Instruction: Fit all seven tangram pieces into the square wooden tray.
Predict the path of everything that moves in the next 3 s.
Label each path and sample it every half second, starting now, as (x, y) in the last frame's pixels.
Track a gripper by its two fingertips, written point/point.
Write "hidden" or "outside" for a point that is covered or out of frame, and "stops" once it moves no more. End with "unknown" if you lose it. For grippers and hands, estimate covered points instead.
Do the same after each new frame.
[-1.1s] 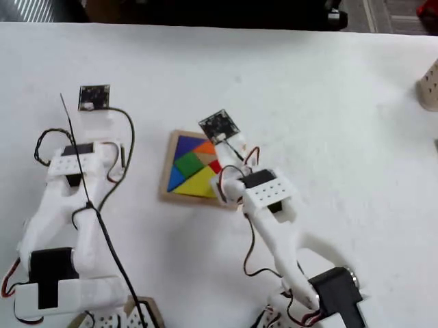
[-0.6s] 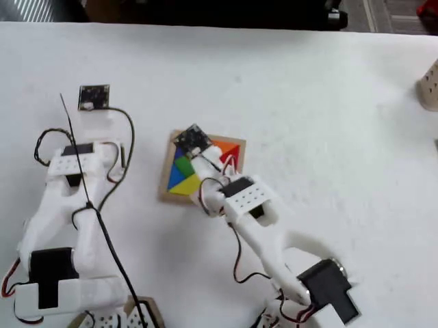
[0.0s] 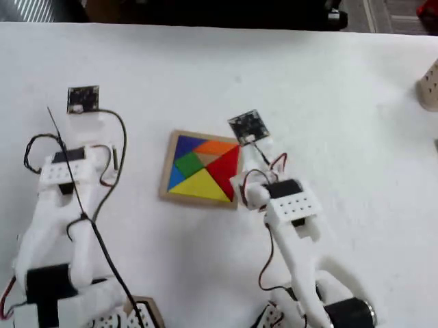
left gripper: (96, 154)/(88, 154) (109, 186)/(101, 184) (105, 193)/(97, 191) (107, 207)/(99, 206) (116, 219)/(108, 218) (123, 222)/(115, 220) (127, 224)/(119, 222)
right gripper: (244, 184)/(238, 188) (272, 188)/(266, 191) (272, 204)/(266, 206) (273, 212)/(266, 215) (274, 226)/(267, 230) stops

